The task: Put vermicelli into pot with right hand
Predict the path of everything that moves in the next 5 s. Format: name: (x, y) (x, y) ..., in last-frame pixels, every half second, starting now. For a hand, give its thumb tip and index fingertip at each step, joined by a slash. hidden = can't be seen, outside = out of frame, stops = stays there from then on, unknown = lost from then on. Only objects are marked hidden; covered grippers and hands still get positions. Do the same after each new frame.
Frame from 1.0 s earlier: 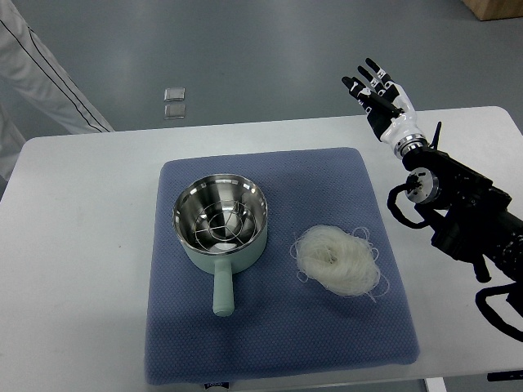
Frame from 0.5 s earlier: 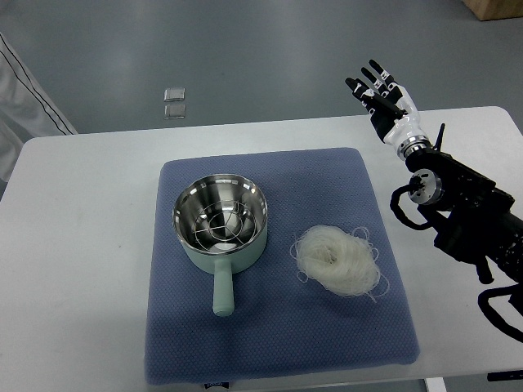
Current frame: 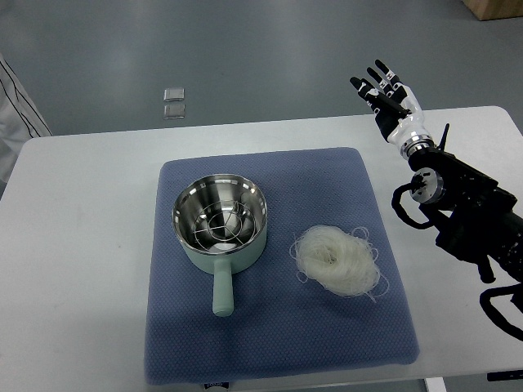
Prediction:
white vermicelli bundle: (337, 261) (337, 261) (337, 261) (337, 261) (337, 261) (336, 261) (333, 264) (334, 269) (337, 265) (338, 238) (321, 183)
black and white robot hand: (351, 79)/(377, 60) (340, 61)/(364, 17) (348, 177)/(299, 124) (364, 233)/(296, 199) (366, 258)/(304, 221) (363, 283)/(306, 243) (353, 287)/(302, 249) (345, 284)/(314, 266) (343, 269)/(323, 264) (343, 231)/(322, 226) (324, 170)/(304, 165)

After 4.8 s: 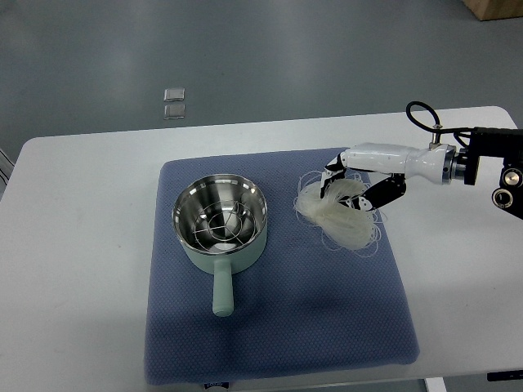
white vermicelli bundle: (337, 213) (299, 142) (214, 170) (217, 201) (217, 209) (218, 217) (218, 224) stops
black and white robot hand: (342, 202)/(322, 196) (299, 126)/(278, 123) (211, 156)/(189, 153) (213, 185)/(194, 182) (216, 191)/(186, 173) (219, 196)/(178, 163) (228, 188)/(184, 141) (264, 122)/(251, 68) (309, 84)/(319, 37) (343, 87)/(361, 63) (343, 90)/(363, 70)

